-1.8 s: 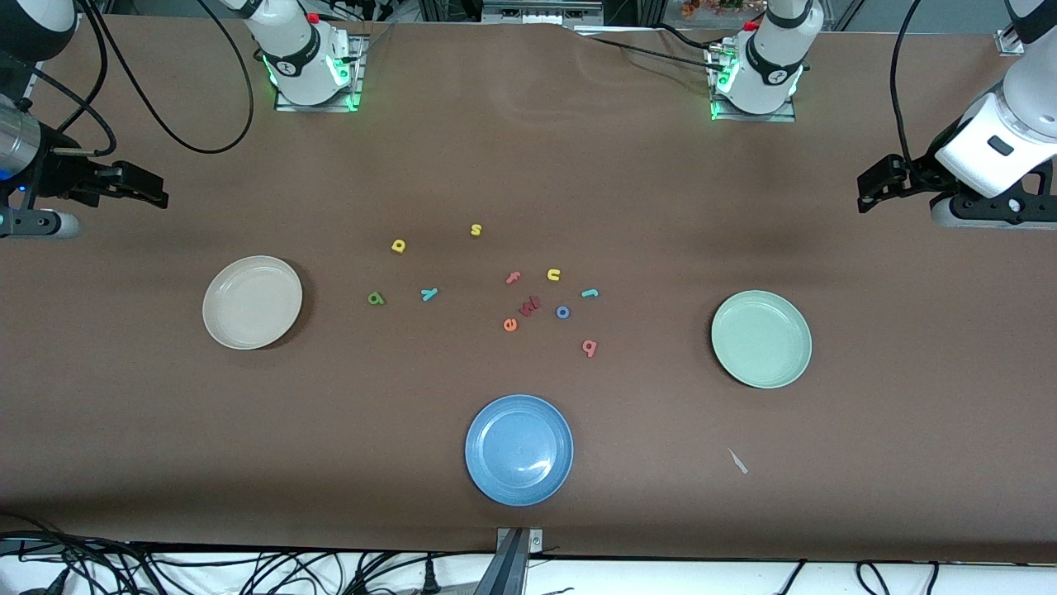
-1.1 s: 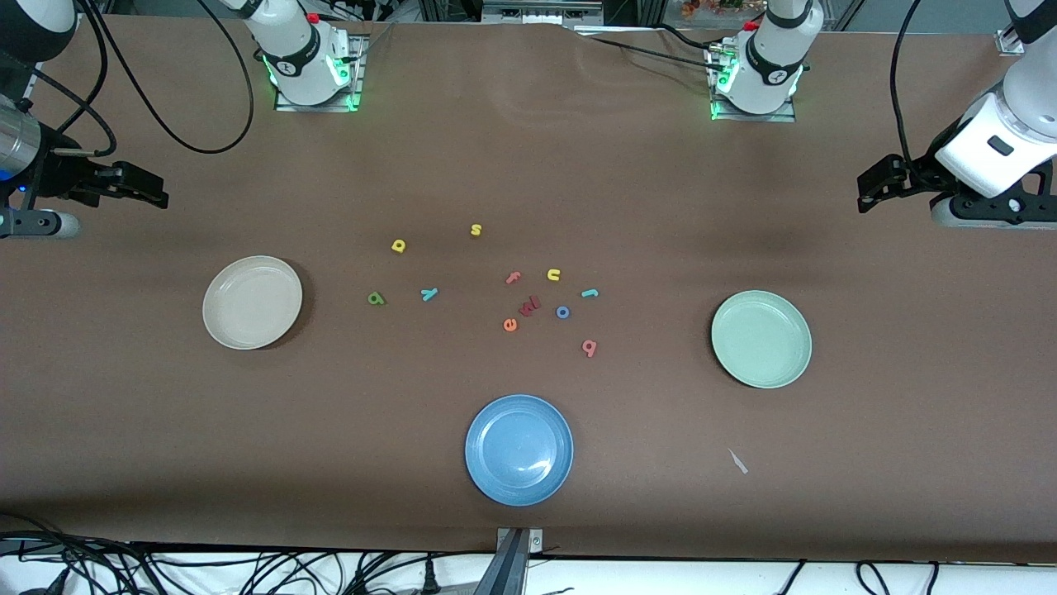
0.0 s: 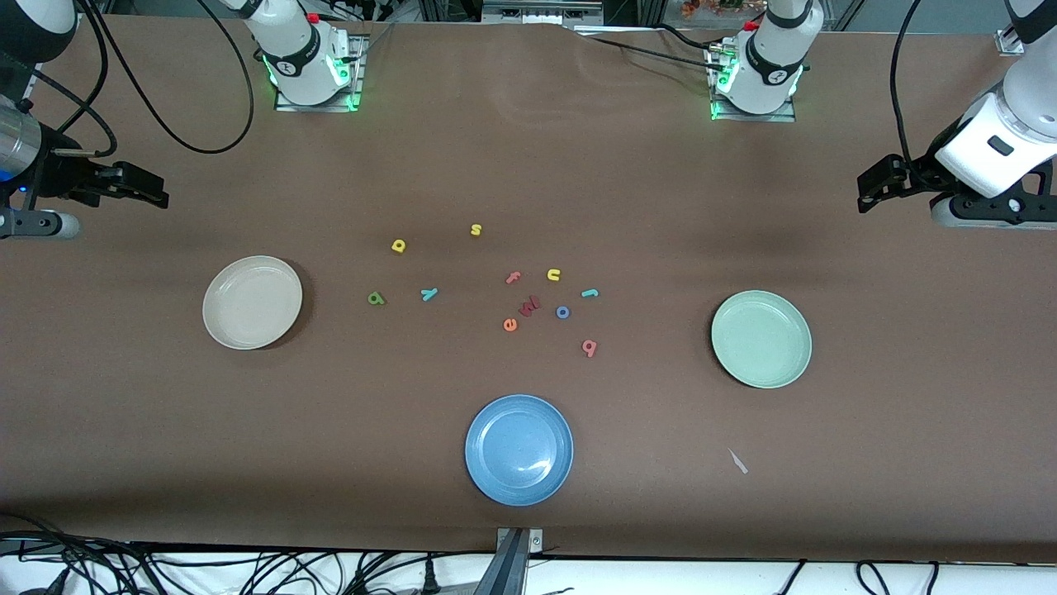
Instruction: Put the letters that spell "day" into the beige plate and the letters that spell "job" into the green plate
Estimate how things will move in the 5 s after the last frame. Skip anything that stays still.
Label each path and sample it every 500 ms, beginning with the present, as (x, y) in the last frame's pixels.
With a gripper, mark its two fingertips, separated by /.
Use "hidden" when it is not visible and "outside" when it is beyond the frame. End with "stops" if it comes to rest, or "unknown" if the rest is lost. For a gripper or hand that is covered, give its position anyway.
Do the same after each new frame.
robot's right gripper: (102, 201)/(164, 202) (102, 201)/(164, 202) (102, 201)/(164, 202) (102, 201)/(164, 202) (102, 201)/(164, 202) (102, 200)/(164, 201) (102, 200)/(164, 201) (102, 200)/(164, 201) (107, 201)/(169, 202) (120, 204)/(180, 206) (206, 203)/(262, 216)

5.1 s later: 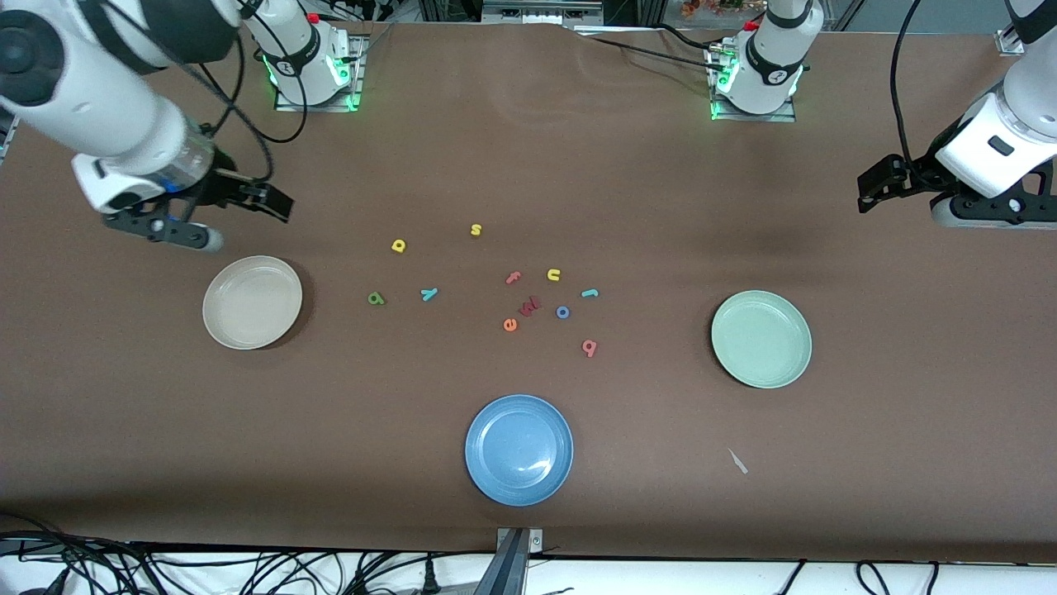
robot's left gripper: (861, 206)/(927, 208) (857, 206)/(922, 208) (790, 213)/(852, 222) (730, 234)/(786, 249) (651, 279)/(700, 296) (602, 311)/(647, 327) (575, 321)/(617, 338) (568, 329)/(603, 345) (574, 336)/(597, 346) (580, 342)/(591, 346) (598, 342)/(609, 347)
robot's right gripper: (228, 203)/(284, 216) (323, 210)/(373, 224) (350, 210)/(394, 225) (365, 220)/(406, 234) (374, 224)/(413, 238) (382, 224)/(420, 238) (386, 226)/(423, 239) (385, 230)/(421, 241) (377, 237)/(411, 248) (382, 239)/(408, 247) (385, 242)/(407, 249)

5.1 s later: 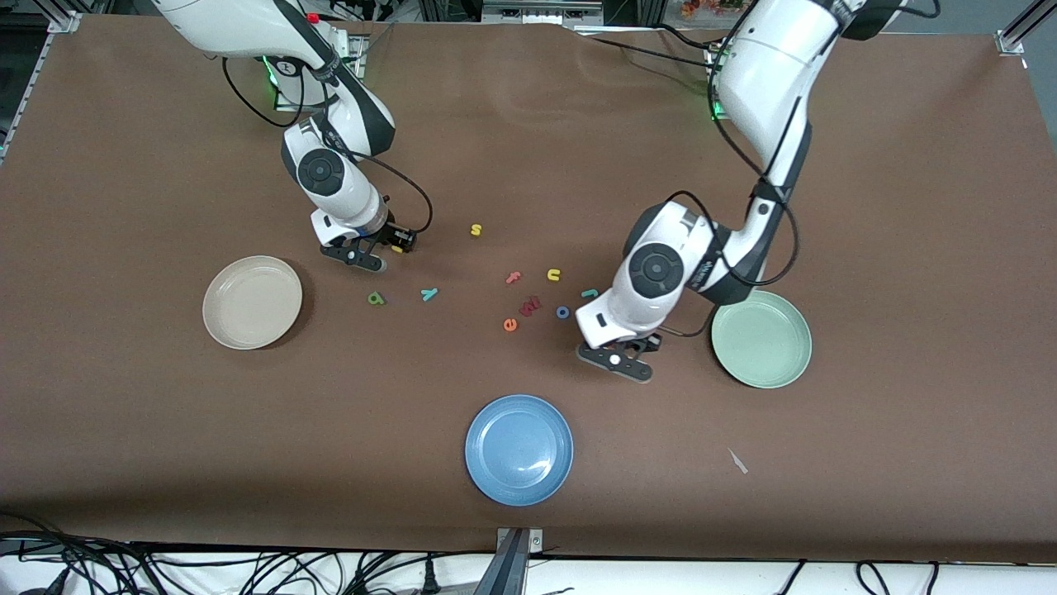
yellow letter d: (398, 246) (398, 246) (398, 249) (358, 259) (298, 268) (272, 284) hidden (271, 286) stops
robot's left gripper: (609, 340)/(621, 345) (680, 336)/(693, 340) (740, 335)/(752, 337) (735, 332)/(746, 335) (726, 331)/(758, 339) (679, 306)/(725, 314) (603, 293)/(648, 282) (549, 301)/(589, 287) (545, 308)/(585, 300) (547, 309)/(572, 306) (548, 311)/(568, 308)
robot's right gripper: (386, 243)/(407, 249) (391, 245)/(404, 249) (393, 248)/(404, 251) (364, 259)/(376, 262) (286, 268)/(299, 268) (251, 277)/(273, 275) (276, 275)/(319, 275) (336, 284)/(378, 273) (346, 300)/(385, 281) (352, 304)/(388, 285) (363, 303)/(381, 294)

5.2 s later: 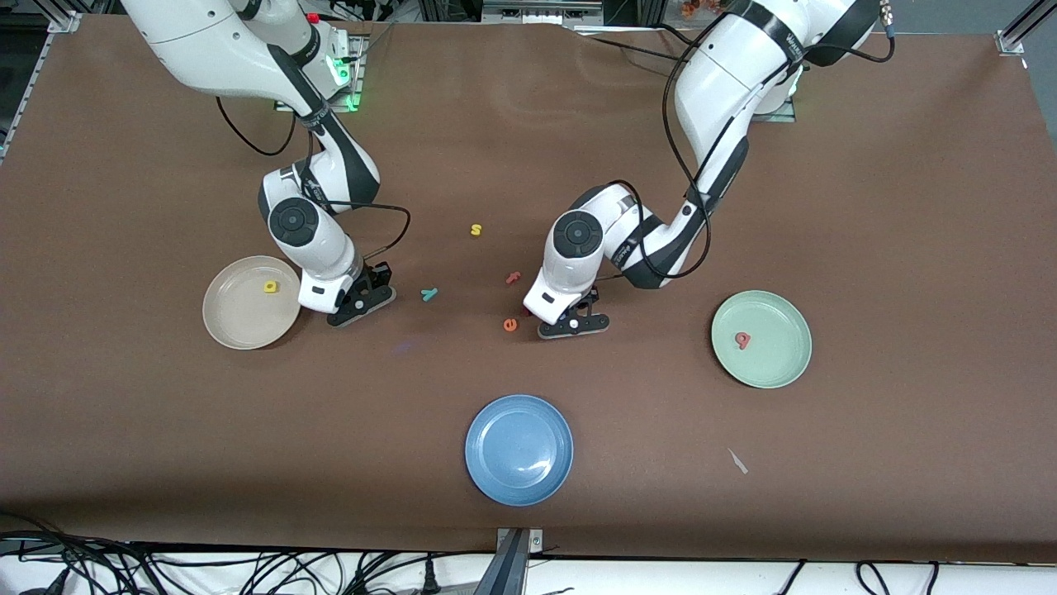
green letter a: hidden hidden hidden (297, 294) (270, 295) (271, 306) stops
robot's left gripper: (552, 311)/(563, 310) (557, 317)/(567, 316) (606, 321)/(618, 320) (669, 318)/(681, 320) (731, 315)/(743, 318) (760, 313)/(771, 317) (756, 310)/(771, 315) (741, 302)/(784, 317) (688, 289)/(732, 306) (653, 276)/(691, 303) (621, 265)/(645, 304)
robot's right gripper: (365, 303)/(378, 296) (366, 302)/(377, 296) (341, 300)/(353, 295) (278, 287)/(291, 285) (253, 281)/(276, 282) (295, 275)/(335, 291) (368, 283)/(395, 315) (414, 280)/(435, 316) (417, 282)/(436, 316) (421, 279)/(441, 310) (425, 281)/(440, 306)

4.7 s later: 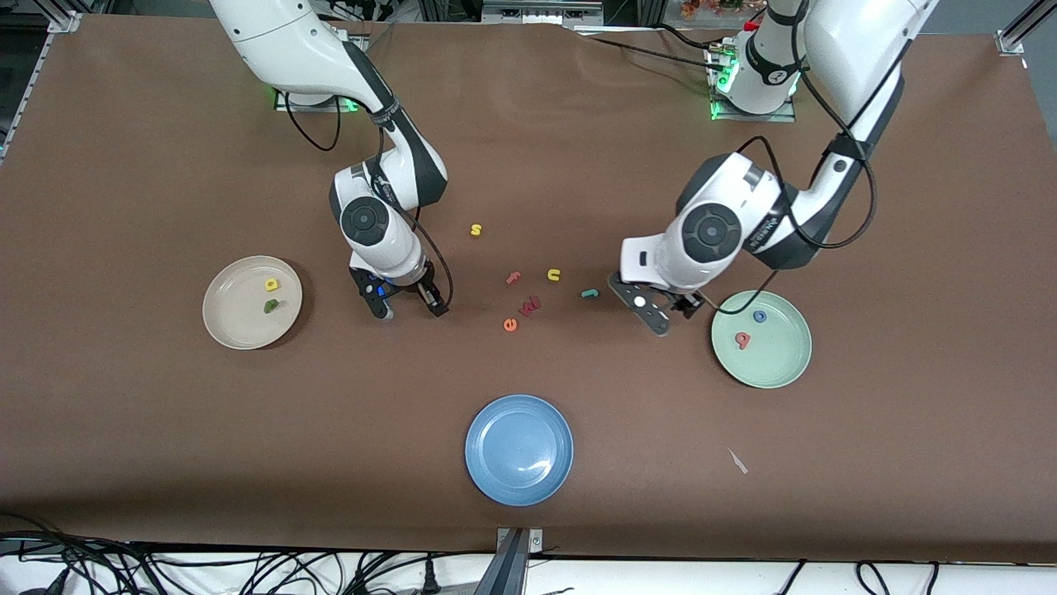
robot's left gripper: (640, 270)/(672, 304) (609, 266)/(628, 306) (583, 258)/(592, 299) (589, 272)/(594, 306) (587, 280)/(590, 306) (587, 282)/(590, 304) (586, 293)/(587, 297) (598, 300)/(599, 303) (671, 319)/(672, 322) (733, 338)/(735, 342) (771, 342)/(773, 346)
robot's right gripper: (424, 280)/(441, 308) (428, 286)/(438, 301) (431, 292)/(434, 297) (398, 292)/(402, 296) (321, 284)/(326, 287) (254, 279)/(262, 282) (241, 270)/(274, 283) (243, 267)/(288, 284) (246, 268)/(293, 283) (179, 254)/(235, 255) (145, 213)/(206, 209)

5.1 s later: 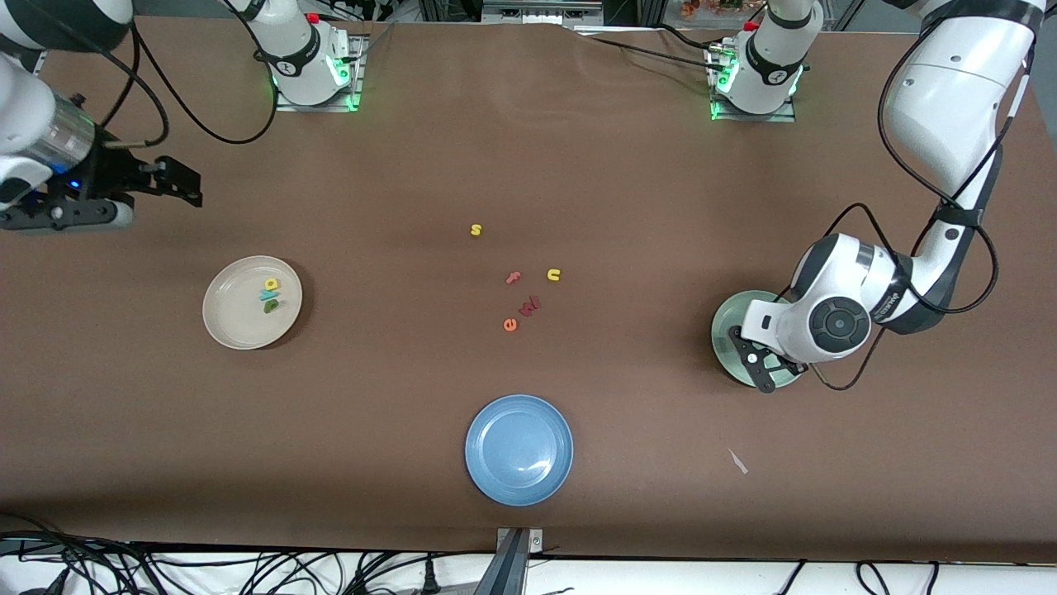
robot's left gripper: (769, 341)/(770, 344) (769, 344)/(771, 347) (763, 336)/(772, 351) (770, 318)/(797, 358) (791, 288)/(828, 328) (784, 266)/(835, 298) (829, 269)/(891, 297) (852, 261)/(920, 270) (860, 244)/(926, 248) (852, 233)/(918, 237) (857, 226)/(921, 229)
robot's right gripper: (135, 206)/(197, 201) (97, 184)/(162, 183) (91, 186)/(157, 185) (95, 191)/(161, 190) stops

